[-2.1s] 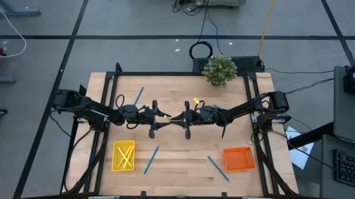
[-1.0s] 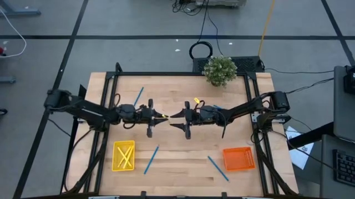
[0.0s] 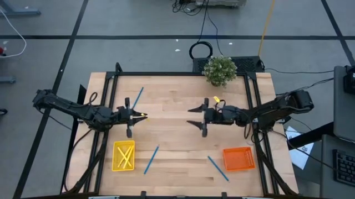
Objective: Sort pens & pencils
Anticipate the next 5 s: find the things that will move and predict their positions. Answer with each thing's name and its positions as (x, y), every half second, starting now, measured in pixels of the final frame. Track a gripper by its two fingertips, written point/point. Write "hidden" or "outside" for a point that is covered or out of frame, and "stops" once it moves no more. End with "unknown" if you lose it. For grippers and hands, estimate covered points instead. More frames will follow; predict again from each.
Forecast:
yellow pen: (146, 117) (146, 117) (144, 134) (129, 155) hidden (125, 156) stops
robot's left gripper: (148, 115)/(148, 117) (148, 115)/(148, 117) (148, 134)/(148, 136) (131, 155)/(131, 156) (130, 156)/(129, 160) (134, 149)/(133, 153) (139, 104)/(141, 108) (135, 101)/(138, 103) (132, 107)/(135, 109) (130, 109)/(133, 111) (130, 111)/(131, 112)

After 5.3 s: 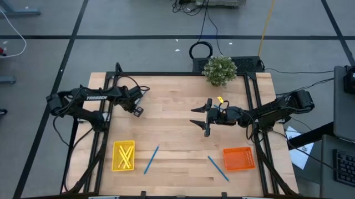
blue pencil: (140, 99) (145, 96) (150, 94) (159, 101) (168, 109) (175, 116) (176, 117) (176, 119) (178, 120) (188, 120) (197, 121)
robot's left gripper: (130, 112)/(131, 112) (132, 111)/(132, 111) (140, 106)/(140, 106) (159, 111)/(159, 111) (164, 119)/(164, 119) (171, 125)/(171, 125) (170, 126)/(170, 126) (170, 126)/(170, 126) (169, 124)/(169, 128) (157, 111)/(157, 119) (149, 111)/(149, 119)
robot's right gripper: (190, 119)/(191, 110) (190, 119)/(191, 111) (190, 119)/(191, 111) (190, 121)/(191, 112) (185, 119)/(185, 110) (175, 121)/(176, 112) (177, 120)/(176, 113) (176, 117)/(176, 116) (176, 118)/(176, 118) (190, 119)/(190, 119) (195, 115)/(195, 115)

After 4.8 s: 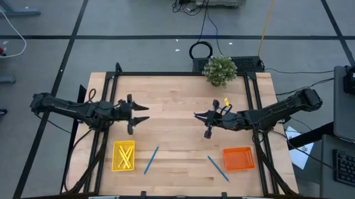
blue pencil: (197, 118) (197, 125) (217, 142) hidden hidden hidden (237, 158) stops
robot's right gripper: (195, 115)/(195, 115) (196, 125)/(196, 124) (222, 147)/(222, 147) (236, 155)/(236, 154) (234, 157)/(235, 154) (220, 154)/(221, 149) (212, 121)/(214, 117) (231, 114)/(234, 112) (240, 118)/(242, 114) (238, 117)/(240, 114) (239, 119)/(241, 117)

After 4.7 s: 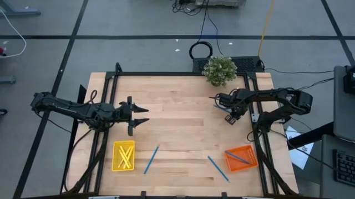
blue pencil: (226, 111) (226, 111) (226, 113) (220, 115) (191, 115) (178, 108) (176, 107) (180, 120) (191, 136) (219, 151) (228, 157)
robot's left gripper: (149, 111)/(149, 119) (149, 111)/(149, 119) (149, 111)/(149, 119) (149, 111)/(149, 119) (149, 111)/(149, 119) (149, 109)/(150, 117) (156, 108)/(157, 116) (160, 113)/(160, 121) stops
robot's right gripper: (239, 116)/(241, 114) (238, 120)/(240, 119) (238, 121)/(238, 121) (229, 123)/(229, 123) (203, 121)/(203, 121) (189, 115)/(189, 115) (184, 114)/(184, 114) (184, 116)/(184, 116) (205, 140)/(205, 140) (238, 158)/(238, 158) (244, 163)/(244, 163)

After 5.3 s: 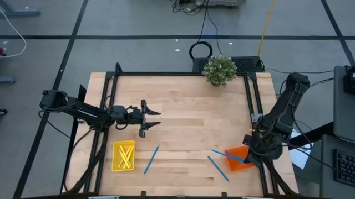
blue pencil: (237, 158) (241, 156) (242, 154) (243, 153) (244, 151) (242, 153) (237, 150) stops
blue pencil: (229, 156) (235, 153) (238, 152) (240, 152) (242, 151) (240, 154) (235, 150) (232, 155) stops
robot's right gripper: (246, 163)/(246, 163) (252, 161)/(252, 161) (252, 157)/(252, 157) (251, 156)/(252, 155) (248, 161)/(250, 159) (245, 161)/(247, 159) (238, 158)/(240, 156) (237, 163)/(238, 161) (237, 163)/(237, 160) (220, 142)/(219, 138) (199, 116)/(199, 112)

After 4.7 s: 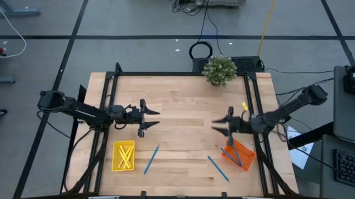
blue pencil: (151, 160) (151, 160) (151, 160) (151, 160) (151, 160) (151, 160) (151, 160) (148, 157) (143, 153) (155, 145) (178, 123)
robot's left gripper: (160, 114)/(160, 122) (150, 112)/(149, 120) (151, 113)/(151, 121) (153, 114)/(153, 122) (157, 127)/(160, 133) (155, 143)/(159, 149) (157, 141)/(162, 147) (156, 143)/(160, 148) (158, 145)/(158, 145) (166, 141)/(166, 141) (169, 119)/(169, 119)
robot's right gripper: (211, 126)/(212, 122) (196, 112)/(197, 107) (194, 116)/(194, 112) (189, 123)/(189, 119) stops

